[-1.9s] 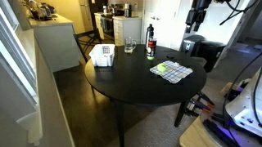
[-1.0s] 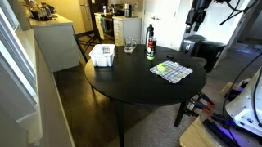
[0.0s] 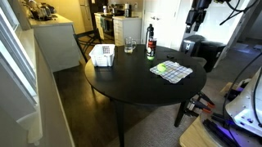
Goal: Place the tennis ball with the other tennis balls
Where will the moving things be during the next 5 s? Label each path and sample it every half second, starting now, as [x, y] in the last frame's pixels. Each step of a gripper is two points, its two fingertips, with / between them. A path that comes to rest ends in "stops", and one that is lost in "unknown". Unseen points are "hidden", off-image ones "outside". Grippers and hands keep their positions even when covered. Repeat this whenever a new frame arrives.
gripper: [195, 31]/[188, 33] [195, 33]/[187, 34] [187, 40]/[179, 40] [180, 49]/[171, 50] [175, 53]/[167, 54] [174, 53]/[166, 55] [173, 55]/[165, 57] [169, 61]/[161, 63] [168, 64]/[161, 67] [167, 67]/[160, 69] [166, 68]/[159, 70]

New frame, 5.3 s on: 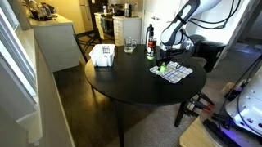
yellow-green tennis ball: [162, 68] [158, 63] [154, 56] [153, 47] [154, 38] [156, 34] [156, 33] [153, 35] [152, 38] [152, 39] [152, 40]
gripper: [165, 69]/[159, 71] [161, 64]/[156, 66] [157, 58]/[152, 59] [153, 46]/[148, 48] [156, 38]/[150, 40] [159, 34]/[153, 36] [158, 33]/[153, 35] [155, 36]/[150, 37] stops

